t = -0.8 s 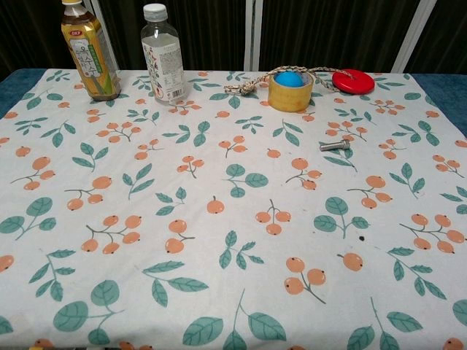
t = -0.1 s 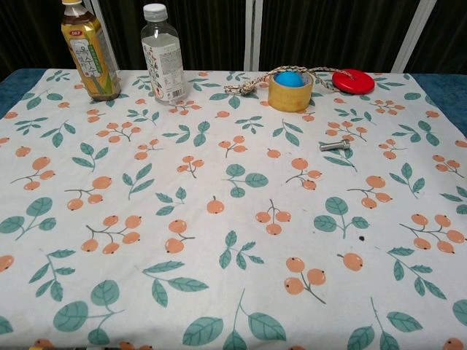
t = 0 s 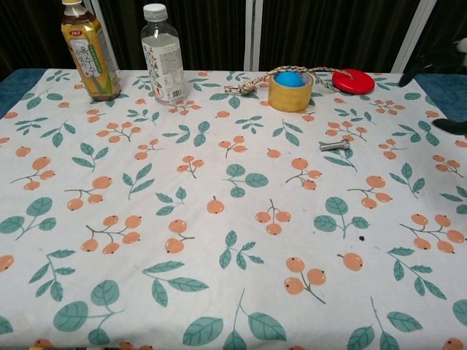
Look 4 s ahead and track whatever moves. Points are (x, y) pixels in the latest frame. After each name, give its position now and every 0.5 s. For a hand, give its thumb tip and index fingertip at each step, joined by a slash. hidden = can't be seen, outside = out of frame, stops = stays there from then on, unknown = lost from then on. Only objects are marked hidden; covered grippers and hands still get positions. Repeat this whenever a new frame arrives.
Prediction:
silver metal bolt: (336, 146) (336, 146) (336, 146) (337, 145) (348, 142) (355, 139) stops
robot hand: (433, 122)/(401, 85) (336, 145)/(321, 131) (325, 155)/(316, 144) (326, 151)/(321, 146) (347, 140)/(340, 135) (360, 133)/(354, 128) (363, 132)/(353, 124) outside outside

